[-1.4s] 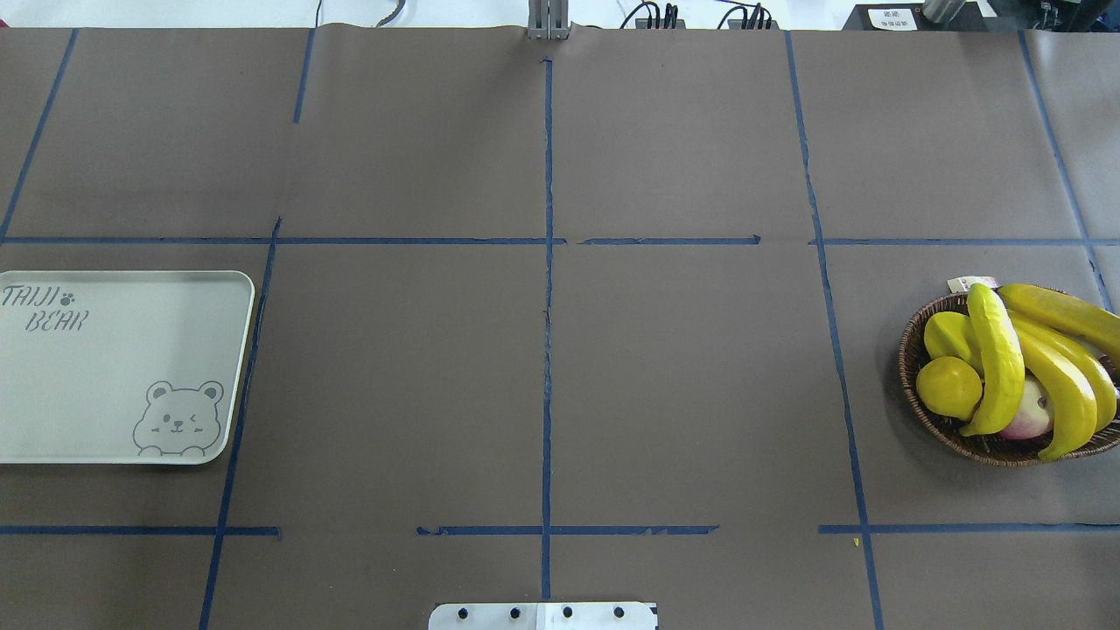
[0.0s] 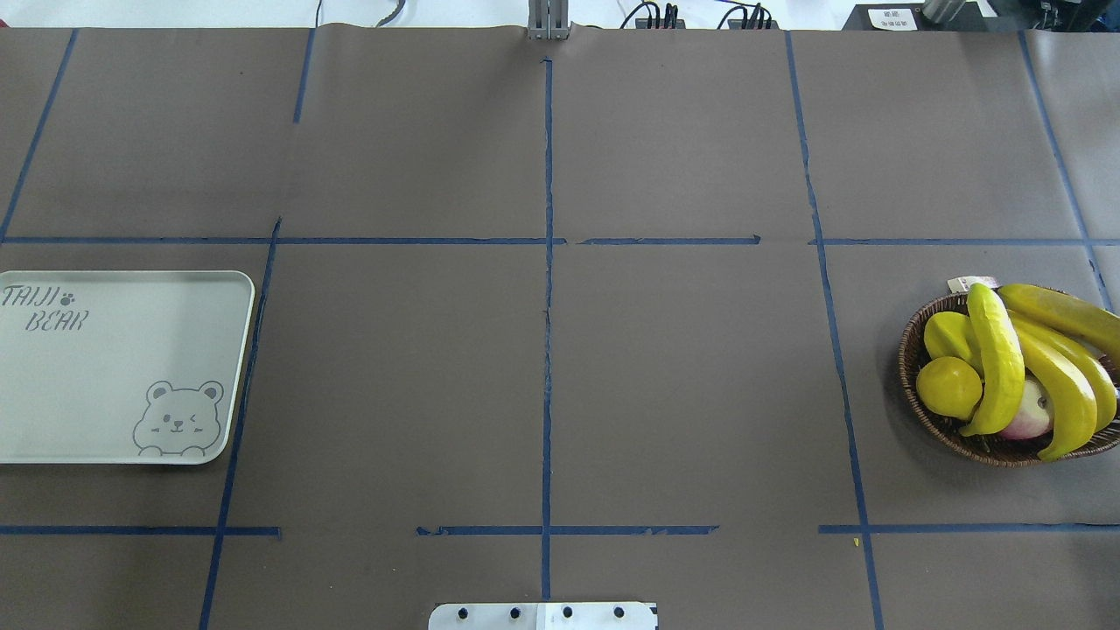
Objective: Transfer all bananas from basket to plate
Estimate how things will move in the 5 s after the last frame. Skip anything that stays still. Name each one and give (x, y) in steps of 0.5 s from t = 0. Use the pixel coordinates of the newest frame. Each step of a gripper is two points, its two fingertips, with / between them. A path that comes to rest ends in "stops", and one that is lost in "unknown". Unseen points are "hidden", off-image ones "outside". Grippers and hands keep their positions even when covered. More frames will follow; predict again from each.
dark yellow banana: (1071, 317) (1071, 317) (1071, 317) (1071, 317) (1071, 317) (1071, 317) (1071, 316) (1070, 314) (1074, 302) (1092, 248) (1087, 208)
robot's right gripper: outside outside outside outside outside (1118, 375)/outside (1109, 369)/outside (1111, 362)/outside (1114, 355)/outside outside outside

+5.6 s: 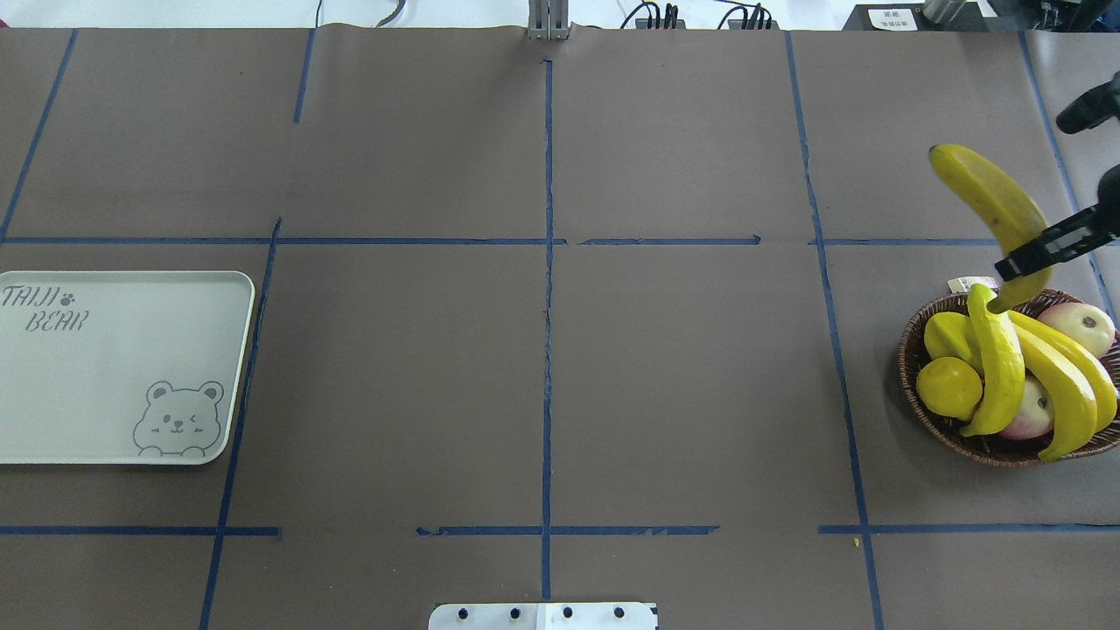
dark yellow banana: (1005, 215) (860, 240) (721, 264) (623, 276) (561, 277) (504, 280) (490, 287) (484, 289) (484, 285) (464, 282) (414, 277)
robot's left gripper: outside outside/(9, 204) (83, 209)/(136, 210) (237, 225)/(287, 217) (355, 228)/(405, 204) (433, 246)/(486, 214) (460, 262)/(514, 231) (471, 267)/(519, 239) (490, 260)/(510, 249) (487, 262)/(506, 250) (473, 264)/(491, 251)
robot's right gripper: (999, 274)/(1024, 262) (834, 301)/(861, 294) (702, 325)/(729, 320) (607, 330)/(633, 326) (539, 332)/(565, 331) (482, 335)/(510, 334) (461, 332)/(489, 332) (456, 333)/(485, 332) (455, 333)/(484, 332) (448, 331)/(497, 334) (446, 329)/(517, 334)

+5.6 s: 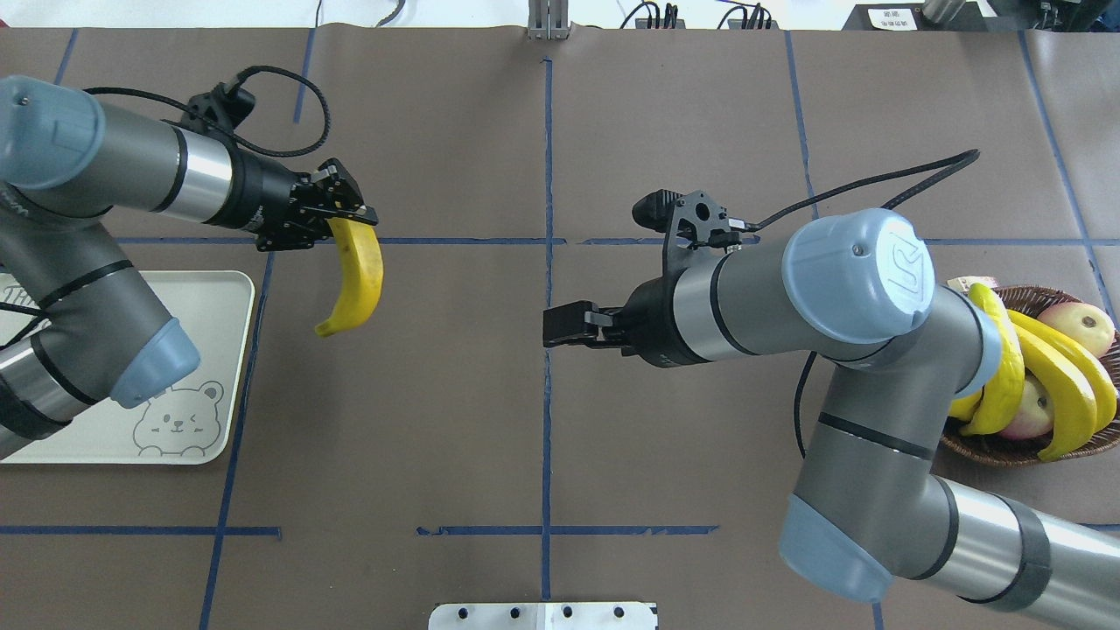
dark yellow banana: (357, 271) (287, 272) (96, 328) (27, 342) (2, 349) (5, 349) stops
robot's left gripper: (360, 234)/(378, 220) (222, 244)/(239, 230) (82, 296)/(103, 285) (8, 317)/(31, 309) outside/(3, 319) outside/(16, 312) outside/(28, 288) (2, 268)/(56, 246) (8, 258)/(62, 237) stops
robot's right gripper: (545, 338)/(616, 346) (647, 340)/(727, 348) (743, 318)/(824, 312) (857, 299)/(934, 282) (888, 302)/(964, 281) (891, 303)/(967, 282) (922, 312)/(997, 289) (990, 340)/(1067, 317) (995, 345)/(1076, 341) (960, 374)/(1038, 376) (962, 396)/(1030, 395)

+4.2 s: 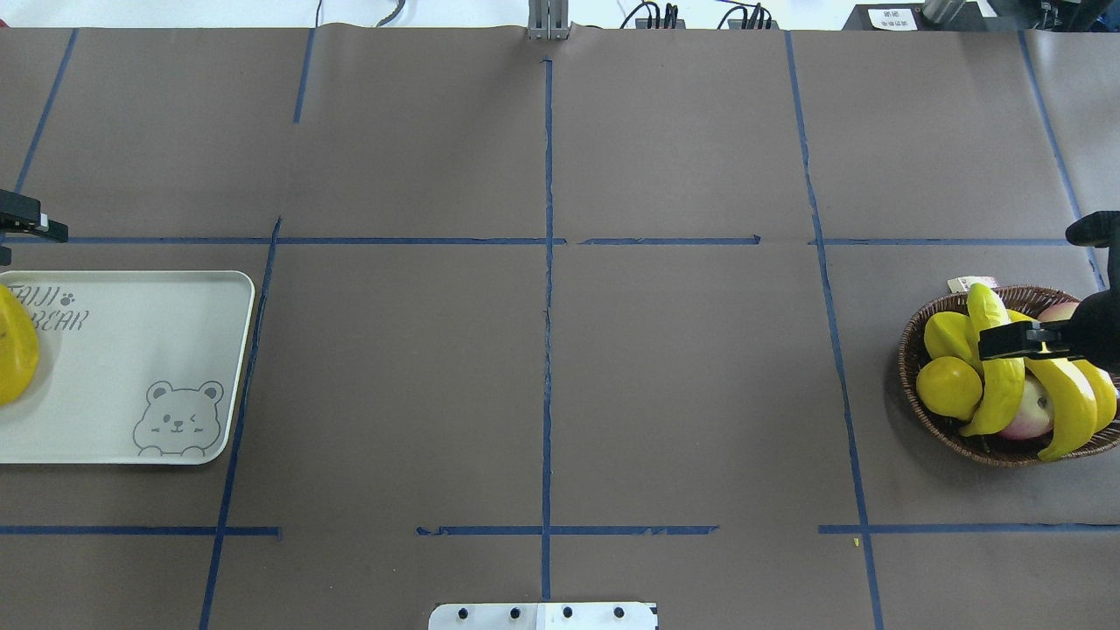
bright yellow banana: (997, 359) (997, 359) (998, 359) (1004, 357) (988, 362) (984, 352) (928, 327) (821, 290) (718, 286) (616, 292) (514, 297)
curved yellow banana: (1061, 387) (1061, 387) (1061, 387) (1067, 383) (1050, 356) (1040, 348) stops
yellow lemon: (949, 387) (949, 387) (949, 387) (957, 385) (974, 383) stops
yellow starfruit: (959, 343) (959, 343) (959, 343) (966, 340) (983, 336) stops
robot's left gripper: (9, 257)/(62, 236) (9, 257)/(62, 237) (9, 258)/(62, 238) (8, 259)/(61, 239) (6, 261)/(59, 241) (5, 262)/(59, 241) (13, 257)/(65, 238) (54, 224)/(101, 210) (154, 198)/(199, 175) (281, 211)/(329, 177) (373, 208)/(422, 165)
robot's right gripper: (980, 354)/(1060, 354) (961, 384)/(1036, 384) (963, 398)/(1028, 398) (970, 401)/(1024, 400) (978, 401)/(1008, 400) (964, 393)/(993, 392) (928, 369)/(957, 369) (812, 326)/(838, 327) (646, 336)/(672, 340) (545, 348)/(570, 351) (486, 342)/(512, 347)

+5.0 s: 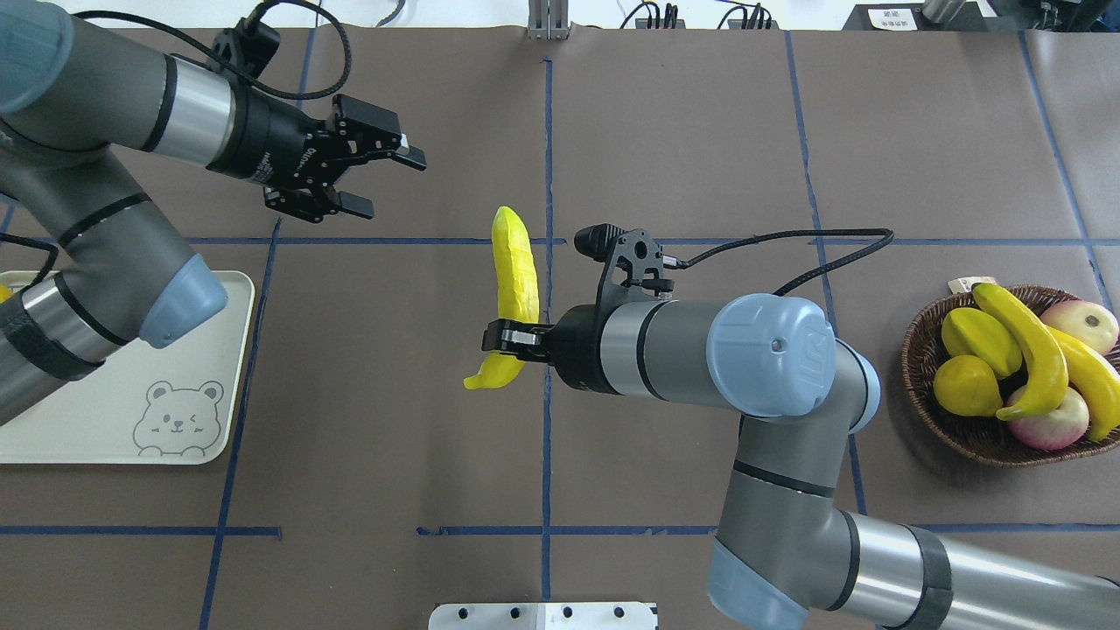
bright yellow banana: (513, 297) (499, 298) (486, 299) (484, 301) (484, 303) (477, 303) (449, 296) (421, 289) (390, 283) (339, 288) (196, 347)
robot's left gripper: (375, 209)/(423, 165) (441, 237)/(490, 187) (476, 268)/(522, 225) (484, 269)/(520, 237) (484, 270)/(517, 240) (490, 265)/(512, 245) (478, 263)/(497, 246) (454, 256)/(471, 239) (377, 229)/(393, 212) (292, 256)/(315, 241) (174, 296)/(200, 281)
robot's right gripper: (485, 342)/(511, 347) (455, 333)/(482, 340) (452, 336)/(479, 343) (452, 338)/(479, 345) (454, 340)/(480, 347) (455, 341)/(481, 347) (447, 336)/(492, 348) (466, 336)/(533, 354) (563, 319)/(632, 341) (687, 320)/(762, 326) (807, 305)/(883, 296)

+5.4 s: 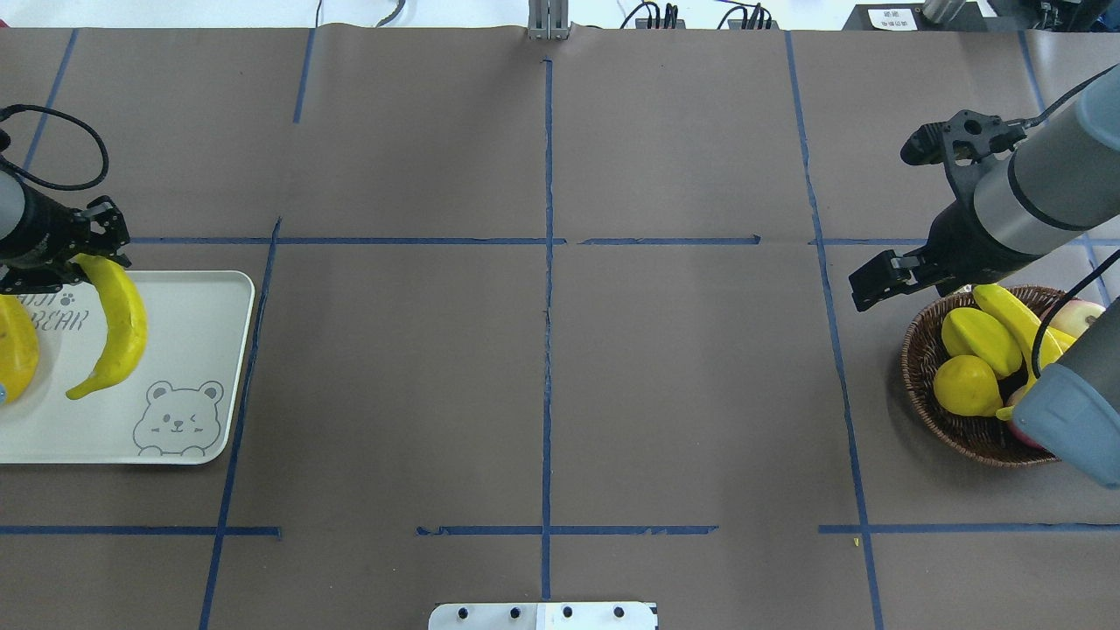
bright yellow banana: (117, 326) (89, 327) (51, 341) (54, 342) stops
robot's left gripper: (98, 278)/(122, 262) (50, 283)/(71, 267) (32, 300)/(52, 285) (3, 301)/(47, 266) outside/(22, 230) (8, 252)/(63, 233) (25, 256)/(80, 240) (30, 259)/(85, 243) stops
robot's right gripper: (857, 304)/(932, 291) (864, 305)/(938, 291) (863, 304)/(937, 290) (865, 303)/(940, 288) (914, 316)/(989, 297) (1001, 356)/(1078, 337) (1019, 358)/(1099, 356) (1016, 375)/(1097, 369) (1013, 388)/(1093, 378) (1018, 392)/(1075, 385) (1026, 391)/(1063, 386)

